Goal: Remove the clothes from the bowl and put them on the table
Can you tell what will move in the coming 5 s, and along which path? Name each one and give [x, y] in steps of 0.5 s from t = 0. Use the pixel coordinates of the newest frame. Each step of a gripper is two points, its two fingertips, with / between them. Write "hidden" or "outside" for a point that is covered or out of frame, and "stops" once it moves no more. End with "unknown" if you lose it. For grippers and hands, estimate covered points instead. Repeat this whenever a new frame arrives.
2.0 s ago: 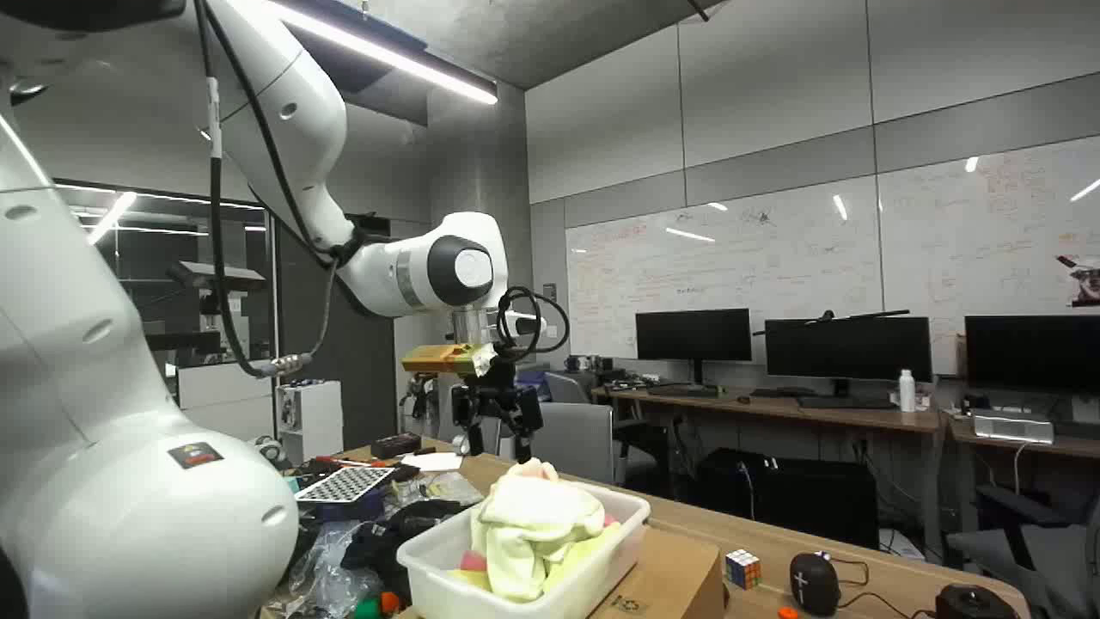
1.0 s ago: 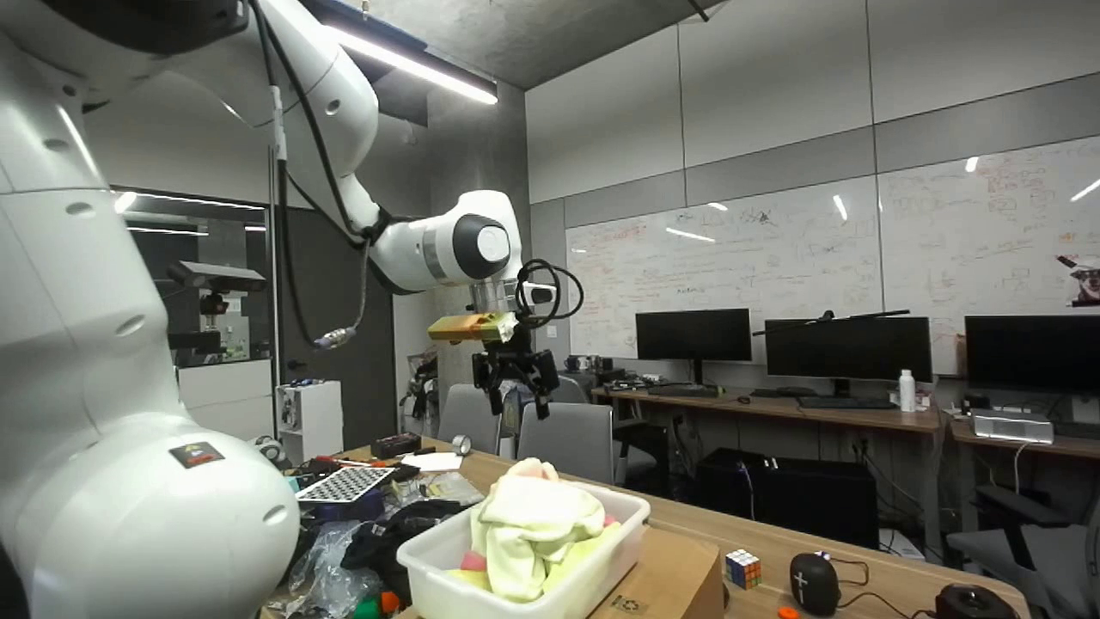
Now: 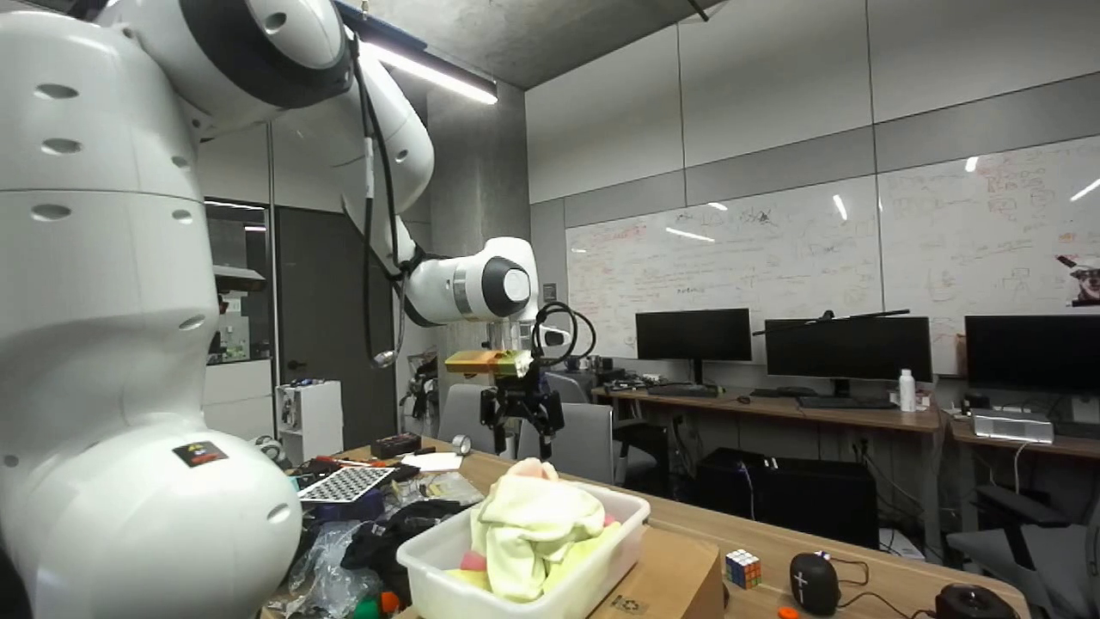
pale green cloth: [534, 531] [534, 531] [534, 532] [534, 533] [534, 530] [533, 528] [533, 507] [526, 452] [500, 441] [479, 453] [461, 479]
gripper: [546, 456]/[503, 451] [546, 474]/[504, 468] [544, 504]/[501, 496] [539, 525]/[495, 517] [532, 534]/[503, 529] [521, 532]/[517, 531] [528, 487]/[524, 486] [516, 423]/[513, 422] [490, 420]/[487, 419] [467, 428]/[463, 428] [466, 433]/[463, 432]

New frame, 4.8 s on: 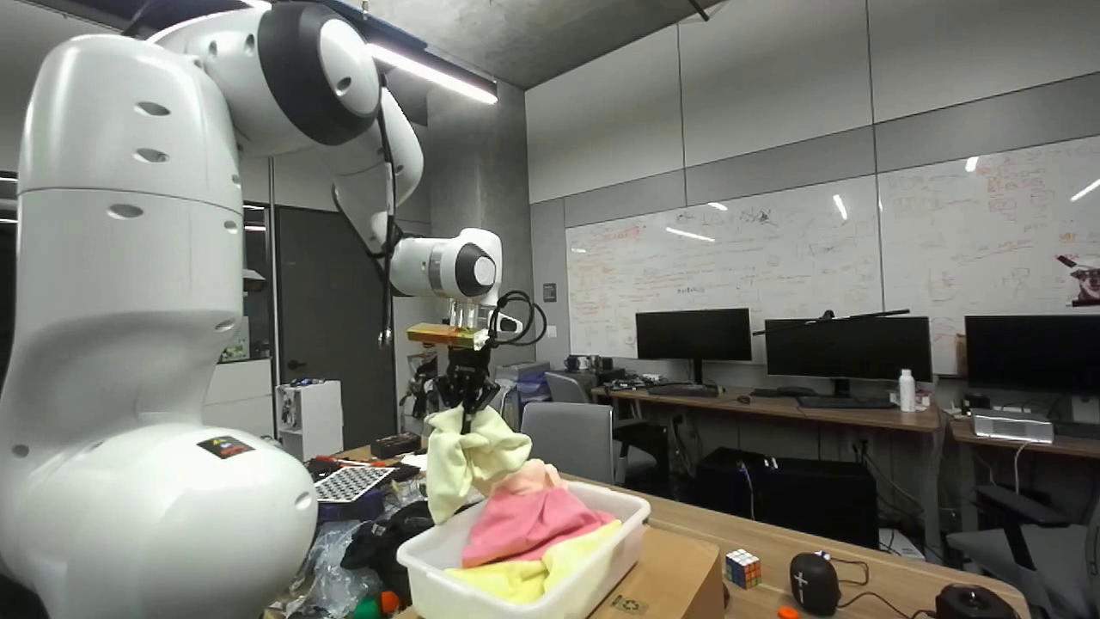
pale green cloth: [471, 457] [447, 511] [423, 564] [407, 600] hidden hidden hidden hidden hidden hidden hidden
gripper: [465, 433]/[462, 432] [456, 436]/[453, 435] [422, 469]/[419, 467] [433, 486]/[408, 477] [468, 480]/[429, 472] [527, 464]/[487, 468] [552, 458]/[512, 461] [567, 469]/[528, 469] [567, 482]/[529, 478] [575, 506]/[538, 500] [580, 530]/[541, 523]

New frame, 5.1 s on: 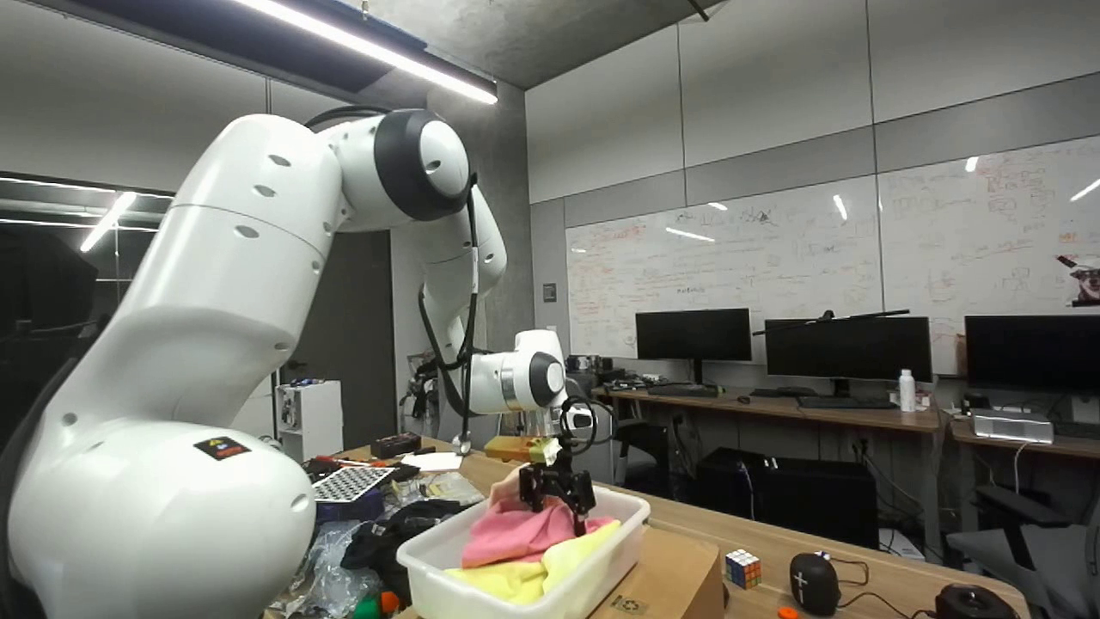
pink cloth: [529, 535] [528, 536] [526, 535] [522, 521] [522, 493] [507, 471] [485, 466] [446, 490] [433, 490] [430, 483] [434, 466]
gripper: [580, 533]/[541, 525] [573, 539]/[547, 534] [560, 541]/[555, 540] [550, 508]/[544, 507] [533, 437]/[528, 436] [511, 400]/[507, 398] [475, 395]/[472, 392] [415, 431]/[411, 428] [389, 444]/[385, 441] [411, 415]/[407, 412] [426, 399]/[423, 397]

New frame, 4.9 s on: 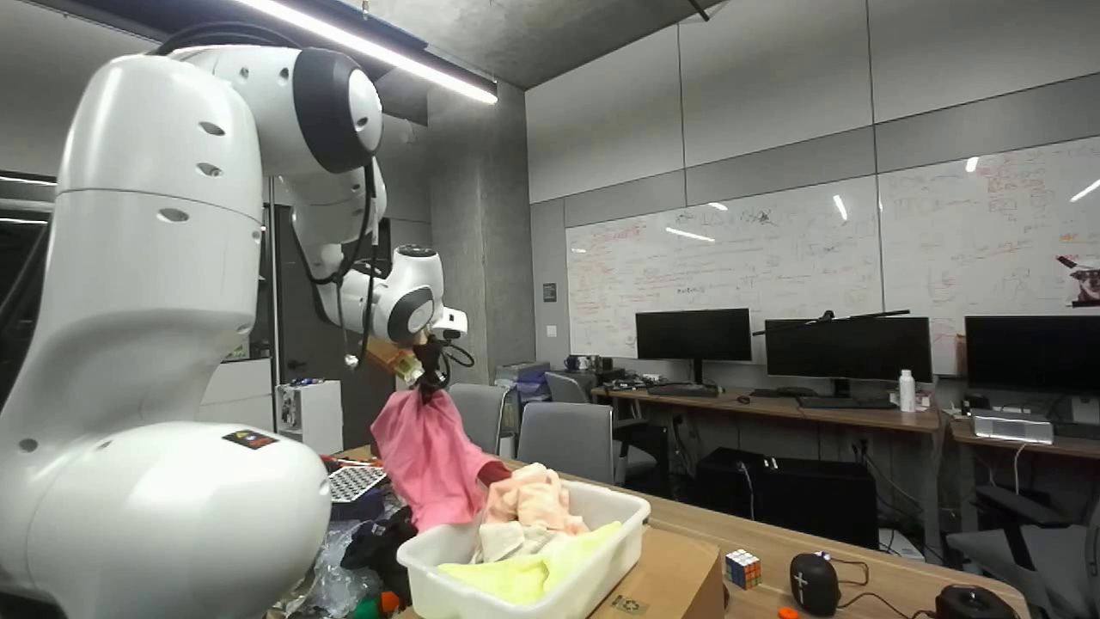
pink cloth: [435, 463] [425, 487] [423, 536] [421, 588] [421, 598] stops
gripper: [425, 399]/[422, 397] [429, 416]/[419, 411] [455, 430]/[425, 424] [484, 435]/[451, 431] [526, 475]/[495, 464] [515, 500]/[492, 481] [523, 496]/[506, 475] [532, 501]/[518, 479] [528, 520]/[515, 497] [523, 539]/[511, 516] [522, 553]/[510, 530]

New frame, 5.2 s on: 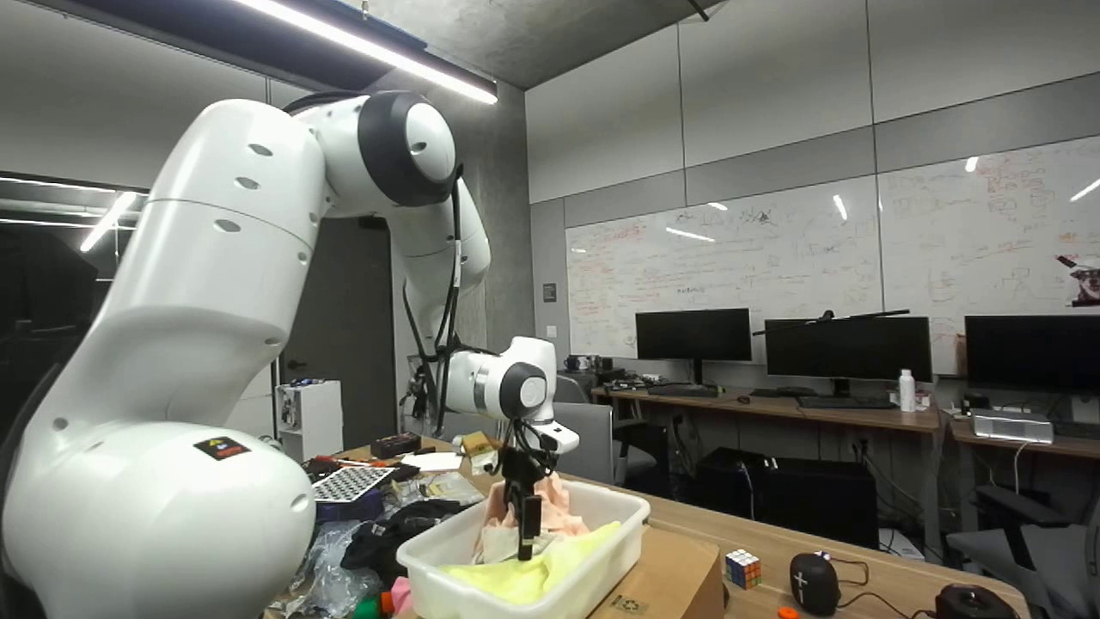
yellow cloth: [531, 567] [532, 568] [534, 569] [534, 567] [527, 536] [515, 492] [486, 477] [443, 492] [425, 507] [413, 493] [408, 483]
peach cloth: [533, 511] [533, 512] [533, 514] [533, 513] [533, 496] [534, 473] [506, 469] [460, 492] [436, 506] [430, 482] [394, 495]
off-white cloth: [521, 548] [523, 549] [525, 550] [526, 548] [529, 515] [534, 468] [502, 452] [443, 464] [414, 476] [414, 459] [417, 448]
gripper: [525, 556]/[512, 533] [536, 560]/[520, 540] [537, 560]/[525, 548] [534, 556]/[530, 552] [534, 519]/[529, 515] [521, 434]/[516, 431] [497, 408]/[492, 404] [437, 436]/[432, 432] [399, 469]/[393, 465] [409, 441]/[405, 436] [423, 425]/[420, 419]

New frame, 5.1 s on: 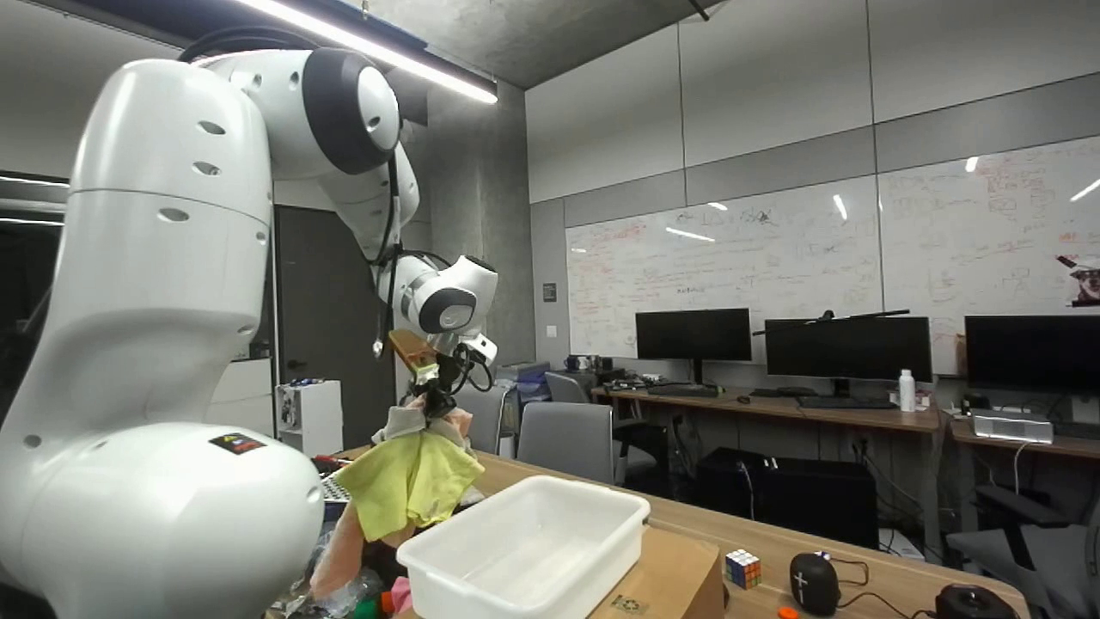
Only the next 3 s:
peach cloth: [388, 497] [412, 598] stops
gripper: [423, 426]/[419, 421] [440, 450]/[418, 435] [496, 454]/[463, 447] [530, 448]/[492, 447] [556, 447]/[514, 445] [555, 423]/[512, 418] [556, 421]/[513, 416]

